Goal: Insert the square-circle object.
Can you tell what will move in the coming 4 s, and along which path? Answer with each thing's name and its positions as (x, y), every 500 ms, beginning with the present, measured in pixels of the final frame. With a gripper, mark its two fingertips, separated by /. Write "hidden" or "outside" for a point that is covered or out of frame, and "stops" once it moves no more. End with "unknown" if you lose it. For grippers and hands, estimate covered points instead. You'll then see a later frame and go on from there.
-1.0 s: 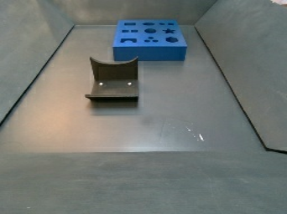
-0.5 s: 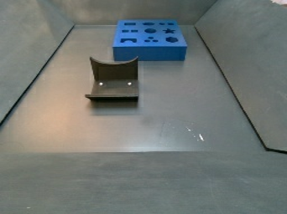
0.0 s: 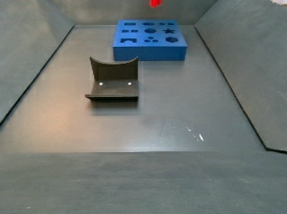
red square-circle peg: (156, 1) (158, 4) (160, 7) (163, 8) (166, 10) (170, 11) (168, 12) (168, 17) (169, 21)
robot gripper: outside outside outside outside (167, 3)/(166, 1) (171, 5)/(170, 3) (170, 8)/(169, 5) (168, 16)/(168, 13) (170, 21)/(169, 18)

